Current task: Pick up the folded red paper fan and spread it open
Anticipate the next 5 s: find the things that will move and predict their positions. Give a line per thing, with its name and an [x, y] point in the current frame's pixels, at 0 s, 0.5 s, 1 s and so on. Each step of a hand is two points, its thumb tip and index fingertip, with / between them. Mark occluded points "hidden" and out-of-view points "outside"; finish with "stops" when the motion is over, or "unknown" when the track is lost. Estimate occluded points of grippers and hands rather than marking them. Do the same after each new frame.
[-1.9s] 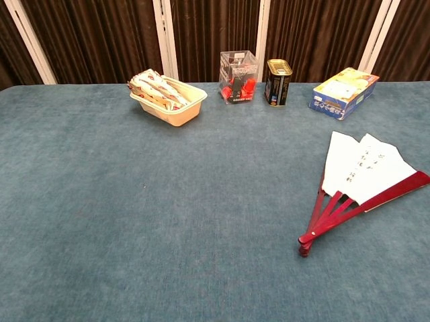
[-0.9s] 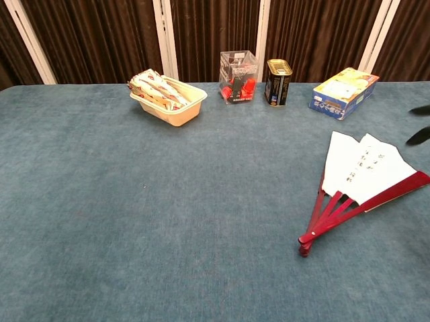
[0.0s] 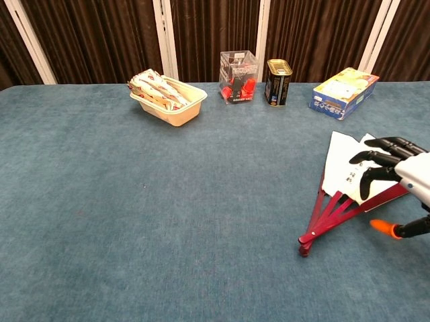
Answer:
red and white paper folding fan: [359, 181] [359, 181] [359, 184] [351, 168] [333, 121] [292, 66] [254, 62] [233, 67] [223, 66] [219, 66] [222, 61]
left robot hand: outside outside outside outside outside outside outside [22, 74]/[32, 32] [74, 73]/[87, 36] [128, 82]/[141, 49] [169, 94]/[179, 64]
right robot hand: [371, 223]/[364, 198] [363, 228]/[356, 205] [352, 226]/[349, 210] [338, 182]/[342, 174] [318, 90]/[325, 78] [301, 14]/[306, 0] outside outside outside outside outside

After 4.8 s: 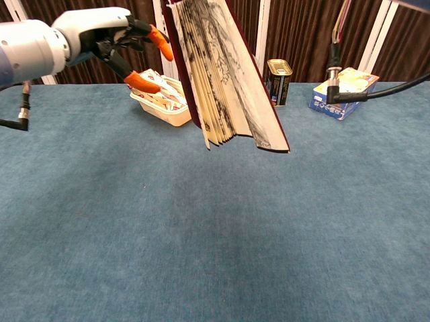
red and white paper folding fan: [218, 66] [228, 55] [224, 57] [221, 51] [213, 45] [252, 41] [275, 42] [289, 62] [349, 95] [339, 103] [334, 146]
left robot hand: [159, 89]/[171, 58] [185, 102]/[192, 73] [194, 99]/[192, 91] [204, 106]/[200, 91] [181, 89]/[163, 71] [136, 79]/[120, 57] [117, 70]/[104, 52] [116, 82]/[103, 65] [114, 99]/[99, 92] [104, 101]/[91, 95] [91, 100]/[88, 81]
right robot hand: outside outside outside outside outside outside outside [359, 7]/[366, 0] [359, 47]/[372, 35] [355, 80]/[365, 69] [358, 138]/[348, 102]

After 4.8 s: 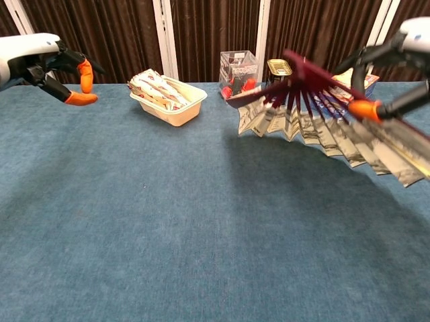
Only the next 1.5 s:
red and white paper folding fan: [339, 117] [325, 190] [322, 205] [322, 205]
left robot hand: [97, 98]/[87, 92] [82, 104]/[91, 65] [42, 102]/[57, 45] outside
right robot hand: [349, 107]/[358, 95] [370, 185]/[333, 113] [419, 201]/[370, 115] outside

